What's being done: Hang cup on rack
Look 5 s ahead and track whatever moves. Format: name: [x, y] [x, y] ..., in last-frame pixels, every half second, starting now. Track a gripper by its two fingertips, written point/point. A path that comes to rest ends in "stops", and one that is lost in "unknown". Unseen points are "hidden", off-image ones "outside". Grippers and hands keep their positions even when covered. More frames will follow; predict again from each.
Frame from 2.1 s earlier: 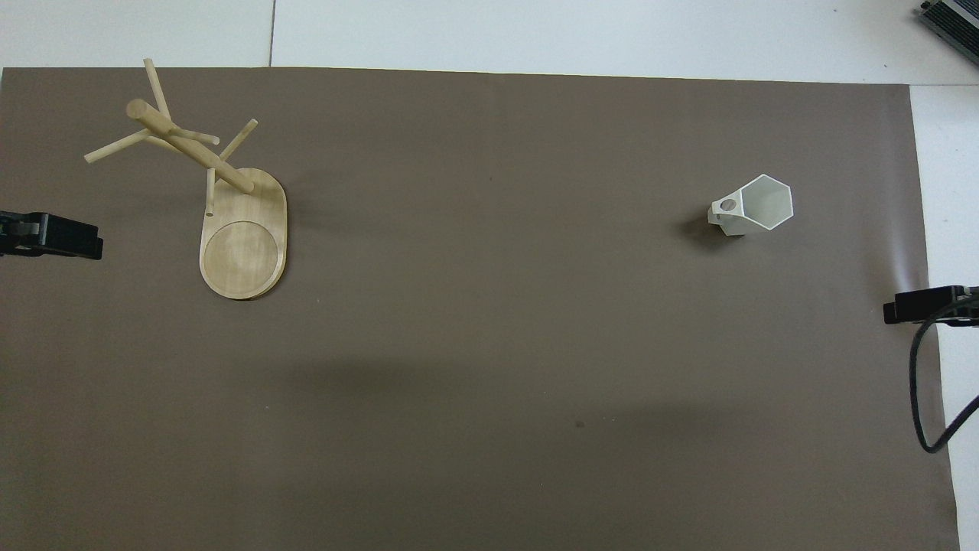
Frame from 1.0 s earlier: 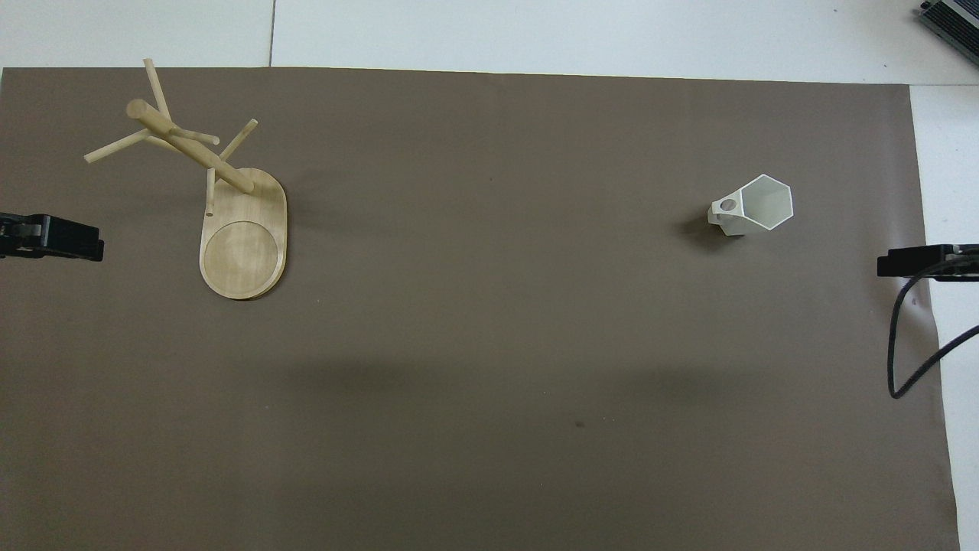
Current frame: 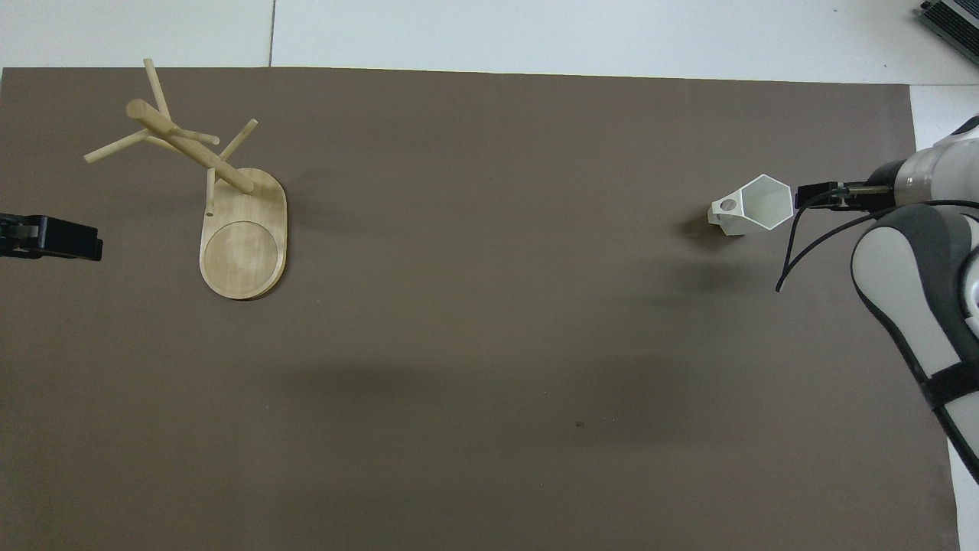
white faceted cup: [753, 205] [753, 205] [753, 205] [754, 204] [755, 202] [736, 201] [699, 197] [657, 197] [592, 192] [472, 180] [405, 220]
robot's left gripper: [90, 249]/outside [91, 249]/outside [93, 248]/outside [94, 248]/outside [94, 248]/outside [93, 239]/outside [89, 239]/outside [90, 245]/outside [122, 246]/[35, 224] [175, 257]/[110, 211] [217, 276]/[184, 209]
robot's right gripper: [862, 202]/[800, 200] [828, 198]/[771, 196] [809, 201]/[765, 200] [788, 200]/[782, 200] [785, 199]/[783, 199] [766, 197]/[764, 197] [731, 193]/[729, 193] [684, 190]/[683, 190] [616, 192]/[615, 192] [501, 171]/[499, 171] [444, 209]/[442, 209]

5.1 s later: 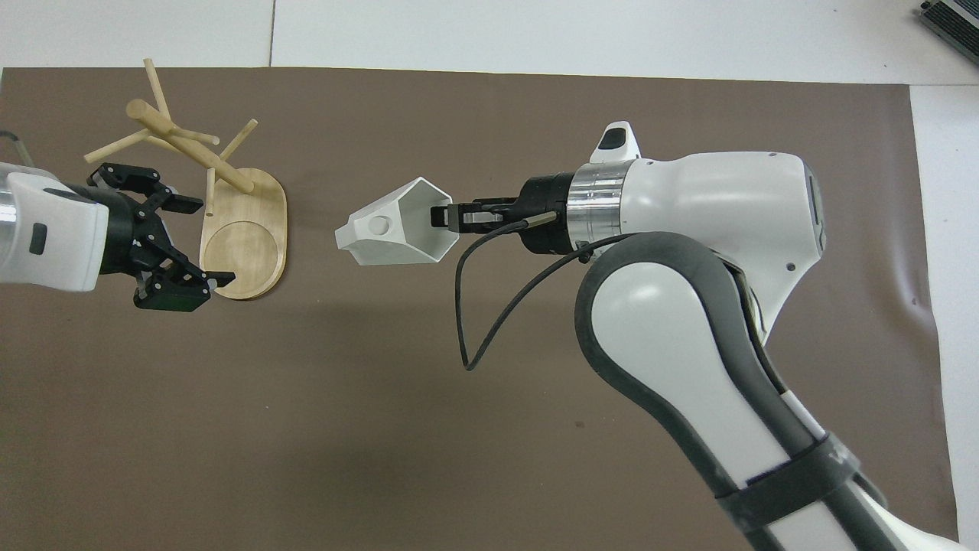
white faceted cup: [398, 225] [367, 254] [361, 263] [355, 271] [353, 271] [357, 265] [358, 262] [358, 262] [361, 253] [358, 246] [352, 241]
robot's left gripper: [222, 276]/[191, 209] [265, 277]/[246, 208] [301, 297]/[291, 226] [330, 323]/[324, 250] [325, 355]/[316, 280] [342, 335]/[324, 262] [345, 329]/[324, 257] [338, 320]/[314, 248] [339, 314]/[313, 242] stops
robot's right gripper: [439, 214]/[437, 214] [409, 246]/[406, 246] [405, 253]/[403, 254] [396, 261]/[394, 261] [394, 263]/[392, 263] [400, 256]/[398, 256] [400, 254]/[397, 255] [400, 255]/[398, 255] [404, 247]/[401, 247] [402, 238]/[400, 238] [394, 237]/[392, 237]

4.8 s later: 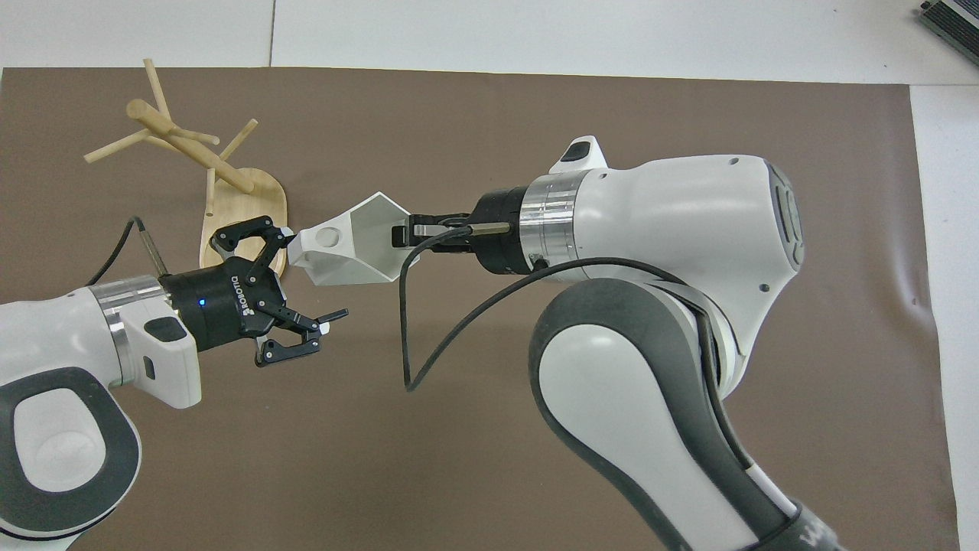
robot's left gripper: [343, 307]/[313, 236] [346, 308]/[316, 237] [348, 309]/[319, 238] [348, 309]/[318, 238] [347, 308]/[317, 237] [350, 303]/[319, 231] [350, 302]/[320, 230] [354, 302]/[324, 228] [358, 294]/[333, 234] [358, 291]/[336, 236] [363, 294]/[341, 238]

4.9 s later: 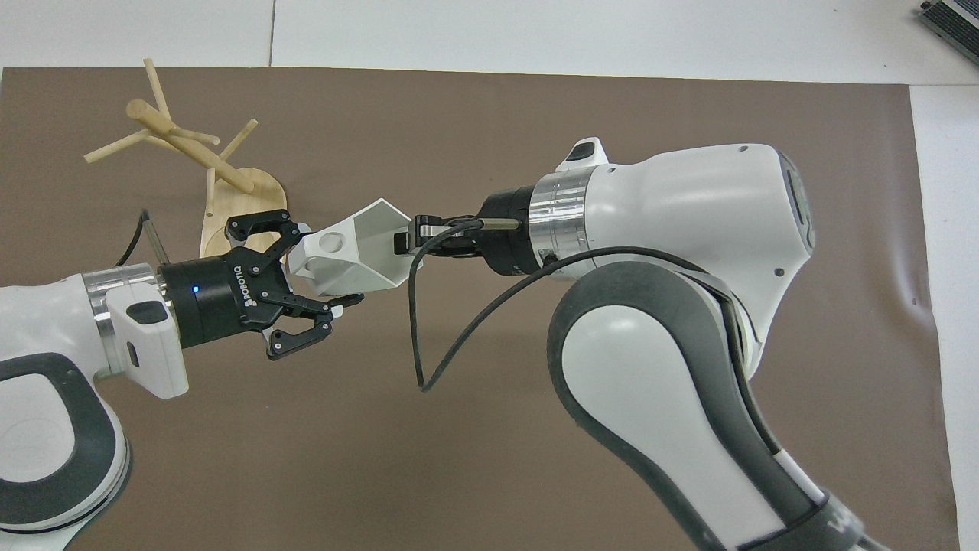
white faceted cup: [355, 251] [340, 241] [317, 225] [300, 211] [294, 197] [273, 173] [252, 150] [244, 139] [243, 140] [227, 141] [219, 141]
robot's left gripper: [362, 293]/[340, 238] [353, 287]/[331, 232] [321, 262]/[289, 215] [311, 249]/[271, 216] [312, 233]/[272, 210] [289, 205]/[246, 183] [267, 176]/[223, 156] [265, 172]/[221, 154] [268, 175]/[225, 159] [255, 176]/[212, 163] [247, 174]/[204, 164]
robot's right gripper: [408, 243]/[391, 241] [438, 242]/[383, 240] [451, 238]/[387, 238] [517, 202]/[456, 201] [640, 174]/[573, 189] [781, 186]/[707, 198] [861, 206]/[785, 211] [876, 209]/[799, 213] [888, 221]/[808, 226] [899, 240]/[817, 243] [873, 252]/[792, 255]

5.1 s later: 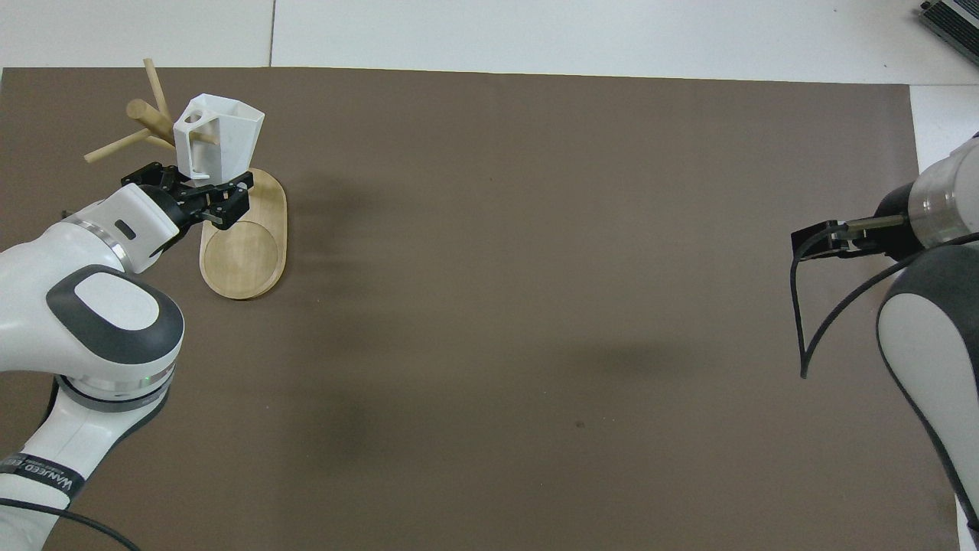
robot's left gripper: [248, 173]/[206, 165] [248, 173]/[206, 167] [248, 175]/[198, 169] [242, 174]/[188, 168] [173, 184]/[115, 167] [123, 208]/[60, 184] [116, 229]/[42, 211] [168, 247]/[85, 232] [161, 279]/[80, 265] [152, 287]/[70, 276] [118, 281]/[28, 269]
robot's right gripper: [872, 252]/[793, 255] [873, 260]/[794, 263] [875, 260]/[796, 263] [898, 247]/[819, 247] stops

